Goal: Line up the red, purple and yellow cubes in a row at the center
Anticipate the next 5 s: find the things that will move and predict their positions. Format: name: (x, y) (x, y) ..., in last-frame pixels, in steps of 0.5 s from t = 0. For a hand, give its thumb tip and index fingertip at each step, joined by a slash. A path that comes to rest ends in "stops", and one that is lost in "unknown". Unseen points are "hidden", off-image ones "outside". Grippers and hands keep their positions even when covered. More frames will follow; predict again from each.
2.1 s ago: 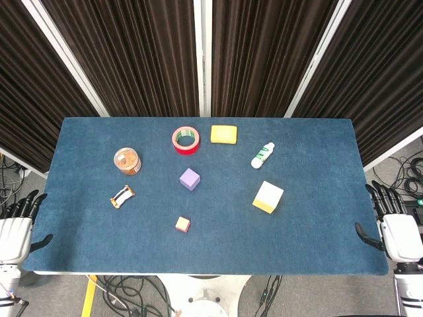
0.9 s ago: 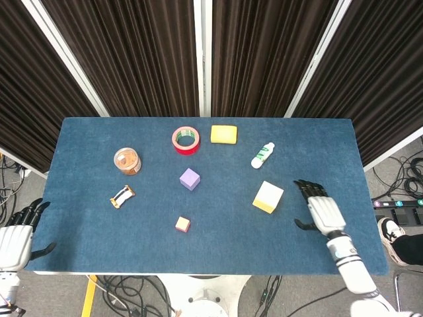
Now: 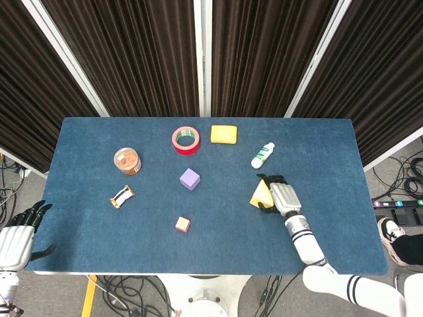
yellow cube: (264, 195) (232, 192) (221, 190) stops
purple cube: (190, 179) (190, 179) (190, 179) (190, 179) (190, 179) (190, 179) (190, 179) (190, 179) (188, 183) (189, 191) (189, 193)
left robot hand: (55, 246)/(52, 205) (52, 247)/(48, 206) (51, 248)/(47, 206) (61, 234)/(58, 193) (95, 204)/(100, 168) (140, 186)/(157, 155) (165, 186)/(185, 162) (178, 188)/(197, 167) (180, 191)/(193, 172) (183, 199)/(189, 179) (185, 202)/(188, 181)
right robot hand: (259, 204)/(257, 175) (230, 201)/(218, 174) (220, 202)/(206, 174) (242, 197)/(231, 163) (288, 186)/(284, 146) (317, 186)/(317, 144) (322, 186)/(323, 144) (326, 188)/(328, 146) (332, 199)/(334, 158) (335, 209)/(339, 168) (339, 211)/(343, 170)

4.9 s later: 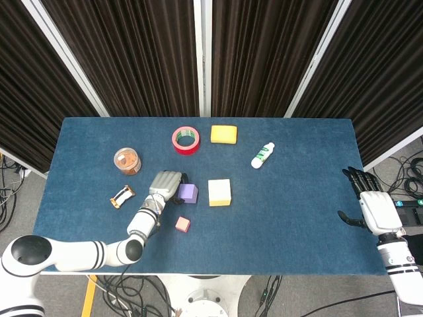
purple cube: (188, 193) (195, 193) (198, 195) (200, 196) (201, 197) (201, 196) stops
left robot hand: (183, 201)/(186, 181) (192, 202)/(193, 182) (194, 203)/(197, 183) (195, 208)/(202, 178) (198, 208)/(208, 172) (204, 204)/(211, 168) (200, 202)/(209, 166) (183, 198)/(197, 163) (185, 198)/(199, 163) (191, 197)/(206, 163) (184, 199)/(200, 166)
right robot hand: (338, 211)/(343, 170) (339, 211)/(344, 170) (342, 211)/(348, 170) (343, 211)/(350, 169) (344, 210)/(351, 168) (345, 209)/(352, 167) (346, 210)/(354, 168) (345, 209)/(353, 167) (346, 208)/(354, 166) (348, 208)/(357, 166) (349, 208)/(357, 166)

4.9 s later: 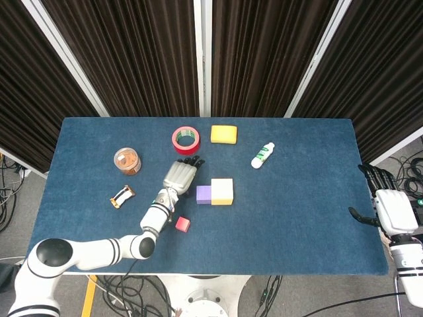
red cube: (182, 225) (182, 225) (182, 225) (182, 225) (182, 223) (179, 210) (180, 197) (185, 195) (188, 196) stops
left robot hand: (188, 194)/(204, 161) (168, 217)/(184, 188) (175, 229)/(188, 205) (180, 234)/(190, 215) (180, 232)/(188, 216) (178, 219)/(184, 203) (178, 205)/(184, 189) (184, 202)/(188, 187) (187, 203)/(191, 188) (187, 206)/(195, 179) (178, 202)/(188, 171)

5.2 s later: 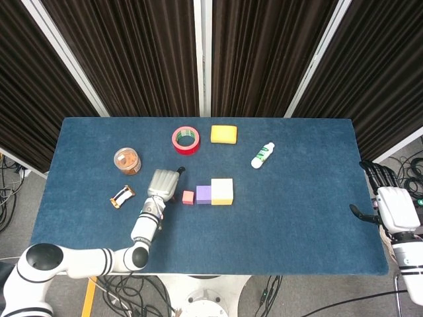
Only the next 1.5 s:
left robot hand: (174, 200)/(184, 169) (180, 201)/(190, 170) (181, 201)/(192, 169) (184, 200)/(194, 168)

